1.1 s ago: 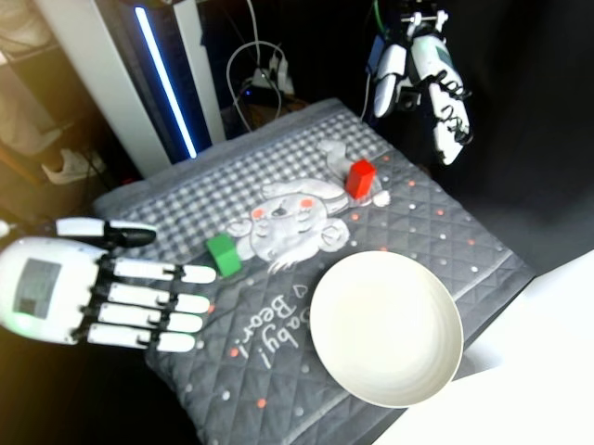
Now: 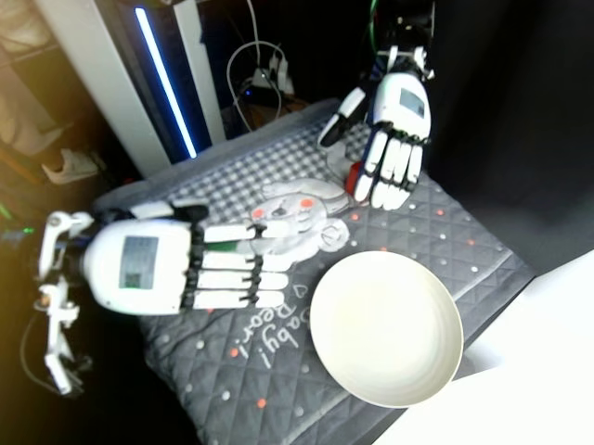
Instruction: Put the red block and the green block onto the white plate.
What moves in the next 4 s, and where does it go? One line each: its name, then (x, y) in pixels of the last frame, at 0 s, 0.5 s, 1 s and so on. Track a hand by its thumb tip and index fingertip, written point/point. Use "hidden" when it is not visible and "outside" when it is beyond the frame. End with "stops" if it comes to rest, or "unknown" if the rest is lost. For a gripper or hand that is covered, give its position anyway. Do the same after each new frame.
red block: (360, 179) (360, 179) (358, 179) (364, 192) (369, 206) (375, 219) (395, 258) hidden (395, 294)
green block: (224, 255) (224, 255) (224, 255) hidden hidden hidden (357, 309) (358, 318) (358, 318)
left robot hand: (207, 212)/(291, 229) (214, 235)/(281, 244) (217, 244)/(276, 250) (249, 247)/(301, 251) (282, 249)/(327, 252) (314, 252)/(353, 253) (334, 263)/(407, 276) (261, 204)/(346, 214) (179, 179)/(235, 193)
right robot hand: (323, 144)/(359, 199) (335, 150)/(370, 204) (337, 159)/(364, 208) (346, 174)/(371, 213) (355, 189)/(379, 218) (365, 205)/(386, 223) (373, 226)/(420, 260) (355, 153)/(436, 195) (338, 87)/(427, 116)

